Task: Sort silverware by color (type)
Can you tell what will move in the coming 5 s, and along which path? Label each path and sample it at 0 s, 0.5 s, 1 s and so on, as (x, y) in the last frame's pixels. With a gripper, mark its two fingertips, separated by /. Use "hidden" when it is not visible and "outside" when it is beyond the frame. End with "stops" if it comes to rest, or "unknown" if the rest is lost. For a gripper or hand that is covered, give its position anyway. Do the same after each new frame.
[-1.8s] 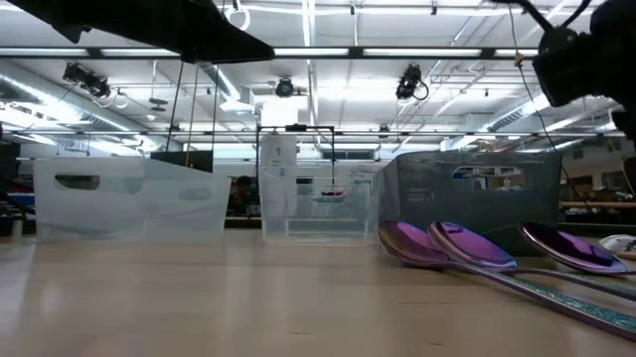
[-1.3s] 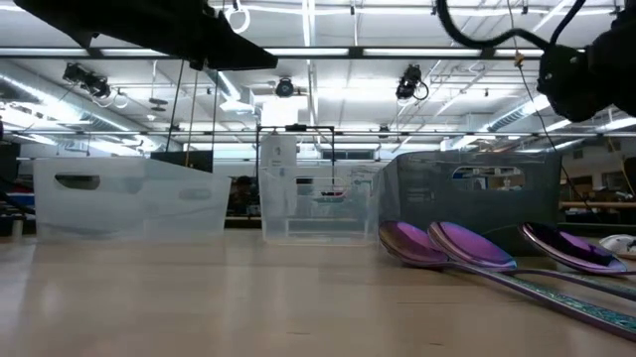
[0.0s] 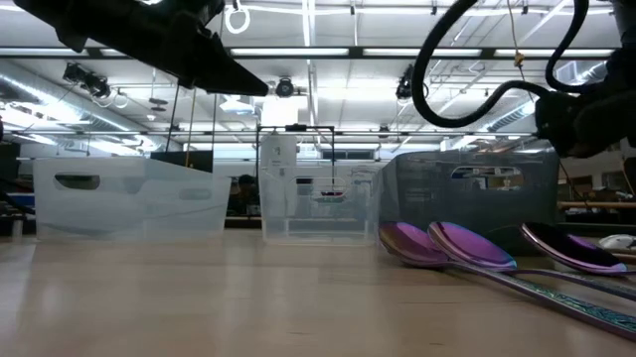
small copper spoon: hidden hidden (548, 125) (475, 105) (401, 85) (339, 68) (318, 60) (297, 53) (293, 50) (292, 46) (293, 62)
robot's left gripper: (267, 92)/(268, 90) (264, 88)/(260, 84) (234, 111)/(228, 99) (232, 113)/(229, 98) (247, 101)/(247, 87) (272, 49)/(271, 34) (280, 46)/(283, 32) (288, 45)/(289, 24) (303, 33)/(303, 13) (303, 27)/(303, 21) (303, 51)/(303, 50)
robot's right gripper: outside outside (544, 127)/(547, 128) (448, 98)/(450, 100) (372, 62)/(374, 65) (326, 64)/(327, 67) (298, 60)/(299, 62) (292, 55)/(293, 57) (290, 46)/(290, 49) (288, 39)/(289, 42) (296, 55)/(299, 61)

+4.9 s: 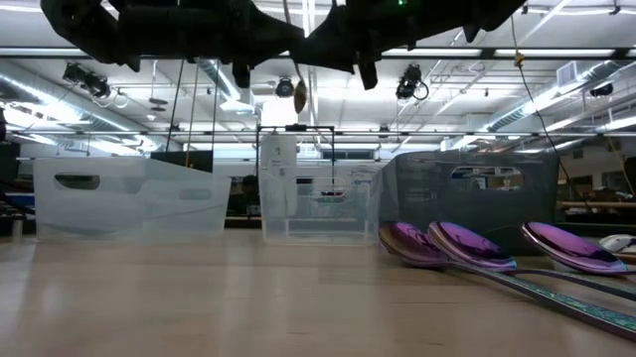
small copper spoon: (294, 55) (288, 90) (305, 120) (319, 154) (316, 188) (324, 215) stops
robot's left gripper: (304, 42)/(304, 41) (300, 80)/(300, 79) (323, 109)/(324, 107) (339, 146)/(340, 144) (331, 178)/(334, 175) (336, 147)/(340, 140) (327, 121)/(323, 115) (310, 137)/(305, 131) (313, 137)/(309, 134) (326, 128)/(323, 126) (335, 123)/(334, 121)
robot's right gripper: (293, 51)/(295, 54) (310, 74)/(317, 86) (326, 91)/(333, 101) (344, 103)/(351, 113) (357, 116)/(364, 125) (377, 96)/(381, 108) (415, 74)/(411, 88) (530, 122)/(528, 133) (594, 136)/(595, 147) outside outside

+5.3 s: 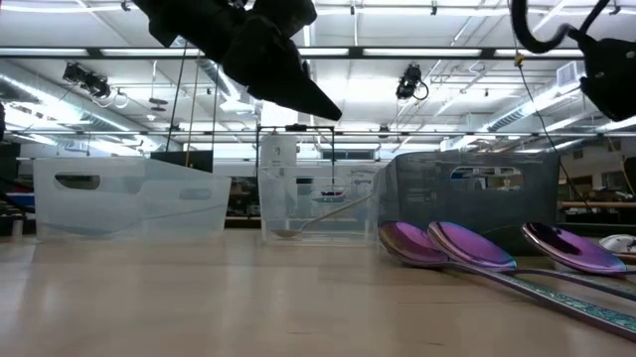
robot's left gripper: (340, 116)/(339, 114) (344, 109)/(344, 107) (344, 109)/(343, 107) (344, 109)/(343, 107) (343, 111)/(342, 109) (343, 111)/(342, 109) (341, 114)/(340, 112) (341, 114)/(340, 112) (341, 114)/(340, 112) (341, 114)/(340, 112) (330, 121)/(325, 118)

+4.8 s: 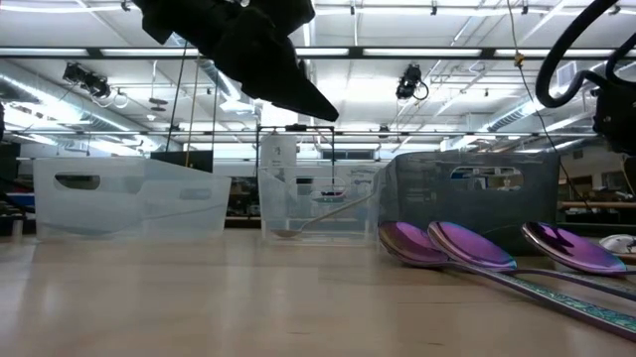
large copper spoon: hidden hidden hidden (535, 117) (450, 63) (425, 42) (414, 29) (411, 27) (407, 21) (404, 17) (402, 23)
robot's left gripper: (337, 117)/(335, 114) (324, 125)/(320, 121) (338, 104)/(335, 93) (362, 63)/(362, 47) (369, 51)/(371, 36) (376, 22)/(382, 7) outside outside outside outside outside
robot's right gripper: outside outside (621, 161)/(623, 162) (524, 121)/(526, 122) (431, 53)/(432, 55) (401, 16)/(402, 18) (396, 4)/(396, 6) (395, 5)/(395, 7) outside stops

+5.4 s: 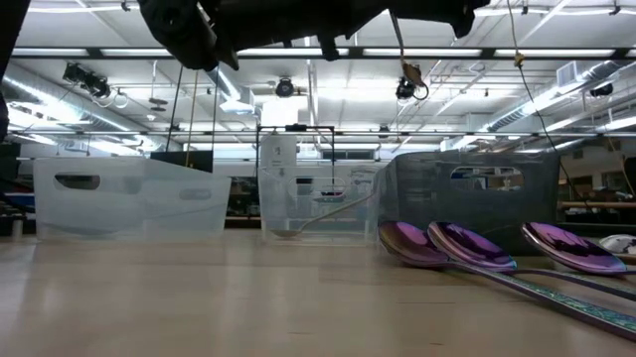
small copper spoon: (322, 215) (322, 215) (322, 215) (322, 215) (322, 215) (320, 216) (322, 216) (319, 222) (317, 228) stops
large copper spoon: (399, 35) (386, 77) (352, 111) (319, 144) (310, 177) (308, 188) (318, 222) (316, 225) stops
robot's left gripper: outside (397, 51)/(398, 50) (366, 80)/(366, 79) (339, 129)/(340, 127) (337, 162)/(338, 160) (336, 176)/(337, 174) (332, 177)/(337, 169) (330, 140)/(333, 129) (298, 146)/(296, 133) (272, 127)/(261, 106) (310, 73)/(309, 42)
robot's right gripper: (390, 4)/(391, 12) (405, 40)/(409, 55) (414, 57)/(418, 71) (413, 57)/(418, 71) (403, 81)/(410, 93) (398, 74)/(405, 87) (398, 74)/(405, 87) (400, 76)/(407, 88) (407, 71)/(408, 86) (422, 67)/(415, 84) (421, 69)/(415, 86)

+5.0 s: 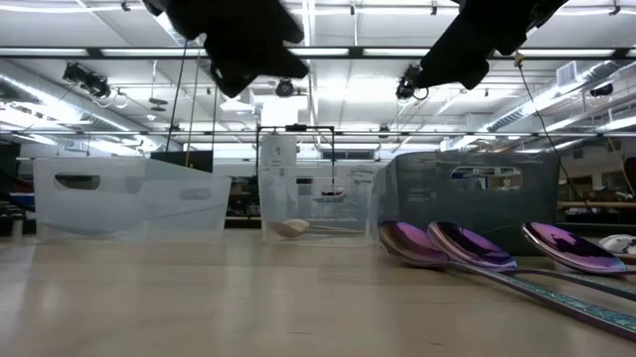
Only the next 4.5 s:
robot's left gripper: (310, 73)/(309, 42) (367, 82)/(376, 49) (411, 97)/(415, 82) (429, 124)/(429, 106) (429, 137)/(419, 123) (444, 130)/(425, 124) (467, 169)/(439, 178) (428, 225)/(406, 234) (363, 218)/(352, 214) (370, 216)/(373, 209)
robot's right gripper: (421, 69)/(415, 86) (460, 89)/(448, 102) (481, 104)/(470, 118) (498, 107)/(488, 125) (531, 115)/(522, 132) (534, 113)/(526, 128) (534, 111)/(526, 127) (528, 113)/(521, 126) (532, 117)/(524, 129) (528, 115)/(518, 126)

